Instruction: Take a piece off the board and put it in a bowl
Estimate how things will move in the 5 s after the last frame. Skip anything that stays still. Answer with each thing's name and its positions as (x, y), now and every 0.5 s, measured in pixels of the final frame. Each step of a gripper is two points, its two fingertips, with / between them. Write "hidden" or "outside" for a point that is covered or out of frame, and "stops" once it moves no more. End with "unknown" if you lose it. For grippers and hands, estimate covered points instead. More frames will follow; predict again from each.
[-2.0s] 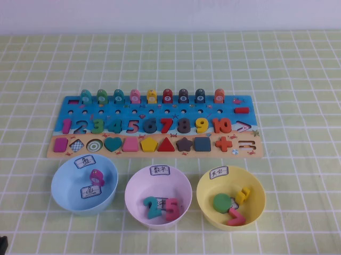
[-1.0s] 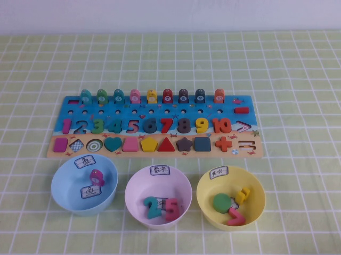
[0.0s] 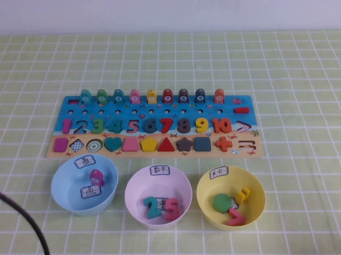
robot's left gripper: outside outside (40, 131)/(40, 131) (51, 137)/(64, 143) (42, 136)/(62, 141) (61, 94)/(82, 99) (89, 75)/(108, 82) (94, 67)/(114, 73) (98, 80)/(116, 86) (98, 67)/(117, 72) (98, 82)/(115, 86)

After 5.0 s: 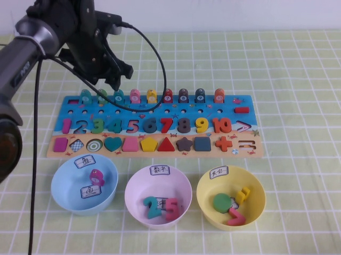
green fish piece: (102, 96) (102, 96) (102, 96) (102, 96) (102, 96) (102, 96) (102, 95) (102, 90) (102, 84) hidden hidden
robot's left gripper: (98, 82)/(115, 86) (91, 82)/(108, 86) (94, 87)/(110, 90) (91, 89)/(106, 91) (94, 94)/(109, 96) (95, 94)/(110, 96) (98, 93)/(108, 94) (99, 98)/(108, 99) (100, 95)/(108, 96) (96, 71)/(105, 72) (68, 37)/(79, 39)

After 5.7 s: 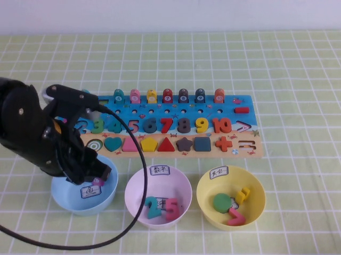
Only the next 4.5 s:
green fish piece: hidden hidden (94, 198) (91, 197) (89, 195) stops
robot's left gripper: (80, 170)/(90, 174) (80, 171)/(91, 175) (82, 186)/(100, 192) (77, 151)/(92, 156) (16, 180)/(17, 180) outside (4, 212)/(5, 212) (20, 230)/(20, 230) (8, 245)/(8, 245) (9, 246)/(9, 246)

